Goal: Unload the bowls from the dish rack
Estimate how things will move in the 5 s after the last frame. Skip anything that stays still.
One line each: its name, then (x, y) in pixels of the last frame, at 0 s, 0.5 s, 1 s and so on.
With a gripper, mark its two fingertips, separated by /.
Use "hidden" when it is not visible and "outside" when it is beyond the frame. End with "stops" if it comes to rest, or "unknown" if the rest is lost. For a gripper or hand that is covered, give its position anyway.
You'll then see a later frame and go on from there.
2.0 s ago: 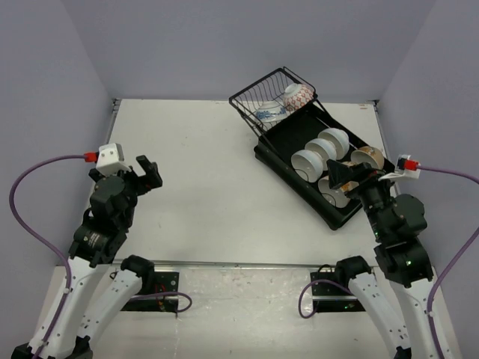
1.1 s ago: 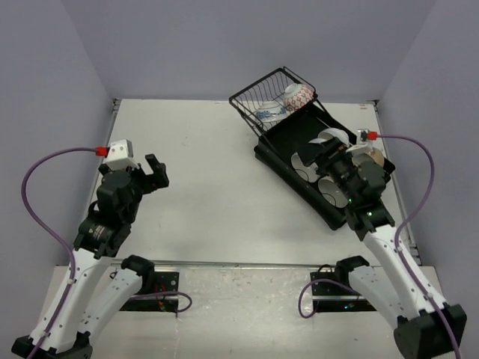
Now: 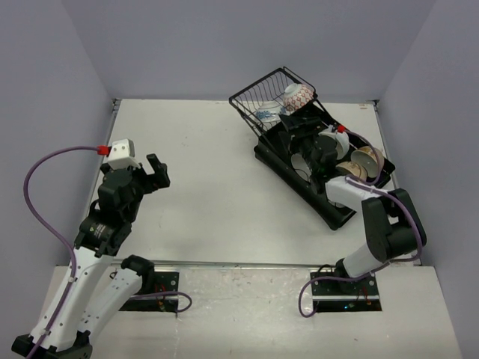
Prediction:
blue and white floral bowl: (271, 114) (271, 114) (271, 114) (271, 114) (270, 113) (268, 109) (268, 102) (266, 97) (265, 95) (262, 91) (239, 73)
robot's left gripper: (136, 169)/(165, 164) (135, 169)/(164, 164) (133, 169)/(162, 163) (131, 170)/(160, 163) (130, 170)/(159, 163) (131, 170)/(160, 163) (131, 170)/(160, 163) (131, 170)/(160, 163) (129, 170)/(159, 163) (129, 170)/(158, 163) (118, 173)/(147, 163)
robot's right gripper: (282, 116)/(281, 131) (279, 114)/(278, 127) (278, 111)/(276, 123) (277, 109)/(275, 119) (275, 106)/(273, 113) (275, 102)/(274, 106) (274, 99)/(274, 99) (271, 95)/(271, 95) (267, 94)/(267, 94) (264, 91)/(264, 91) (236, 74)/(236, 74)

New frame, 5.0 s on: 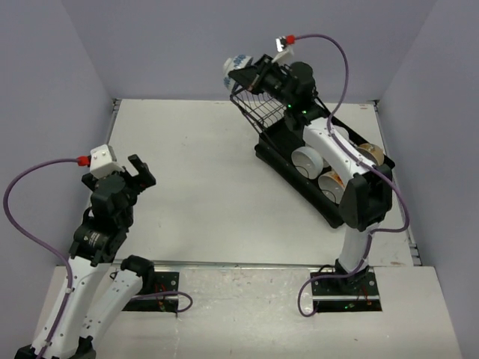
blue and white floral bowl: (239, 73) hidden hidden (222, 165) (220, 165) stops
robot's left gripper: (115, 175)/(144, 163) (100, 181)/(128, 164) (103, 179)/(131, 163) (108, 175)/(137, 162) (110, 175)/(138, 161) (130, 172)/(158, 163) (133, 171)/(162, 164) stops
robot's right gripper: (230, 73)/(230, 73) (193, 134)/(193, 134) (210, 168)/(210, 168) (218, 178)/(219, 175) (209, 177)/(219, 162) (317, 76)/(335, 83) (324, 83)/(334, 97) (311, 81)/(323, 92) (309, 86)/(316, 98) (308, 90)/(313, 101) (308, 91)/(311, 101)

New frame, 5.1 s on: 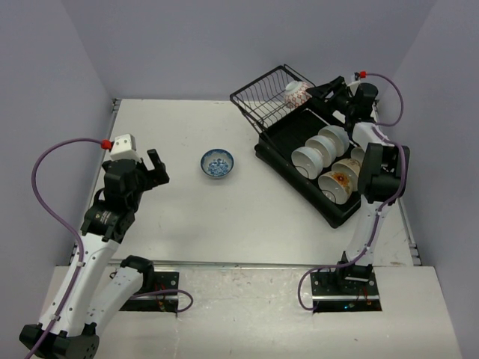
robot's right gripper: (308, 91)/(311, 101) (309, 91)/(310, 100) (309, 90)/(310, 98) (309, 90)/(309, 98) (308, 90)/(308, 97) (308, 89)/(307, 95) (307, 89)/(305, 94) (308, 89)/(306, 93) stops

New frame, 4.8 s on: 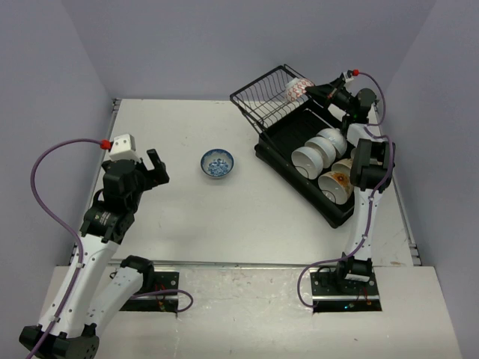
red patterned bowl with blue interior: (300, 90) (301, 89) (301, 88) (298, 88) (290, 84) (283, 78) (269, 76) (245, 107) (232, 137) (228, 144) (227, 147)
robot's right gripper: (306, 89)/(306, 89) (306, 87)/(306, 87) (306, 86)/(306, 86) (305, 87)/(305, 87) (297, 78)/(297, 78) (293, 77)/(293, 77) (281, 68)/(281, 68) (250, 99)/(250, 99) (228, 127)/(228, 127) (227, 135)/(227, 135) (226, 135)/(226, 135)

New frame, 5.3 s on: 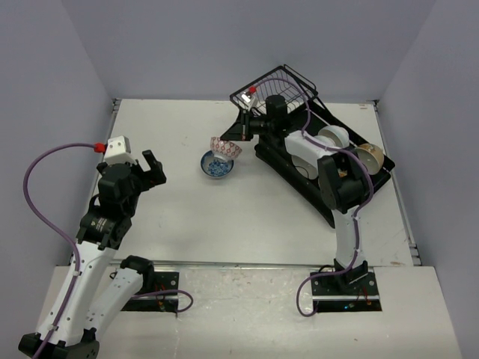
red patterned bowl with blue interior: (225, 149) (222, 155) (219, 159) (216, 162) (217, 162) (220, 161) (223, 160) stops
robot's right gripper: (222, 138)/(222, 138) (217, 145)/(217, 145) (210, 154)/(210, 154) (205, 160)/(205, 160) (205, 162)/(209, 159) (211, 166)/(212, 166) (213, 165)/(213, 165) (214, 165)/(214, 165) (216, 170)/(217, 169) (210, 173)/(222, 165) (251, 136)/(280, 125)

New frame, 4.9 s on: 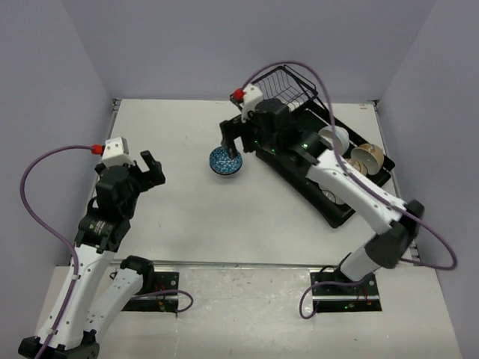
robot's left gripper: (130, 170)/(159, 162) (201, 171)/(220, 164) (287, 165)/(303, 154) (301, 161)/(313, 150) (309, 156)/(312, 153) (313, 156)/(313, 156) (307, 155)/(310, 151) (312, 152)/(312, 152) (312, 155)/(312, 155) (311, 153)/(311, 153) (311, 148)/(311, 148)
robot's right gripper: (223, 142)/(248, 129) (317, 163)/(348, 163) (341, 174)/(367, 181) (335, 179)/(359, 182) (329, 181)/(353, 181) (327, 183)/(351, 181) stops

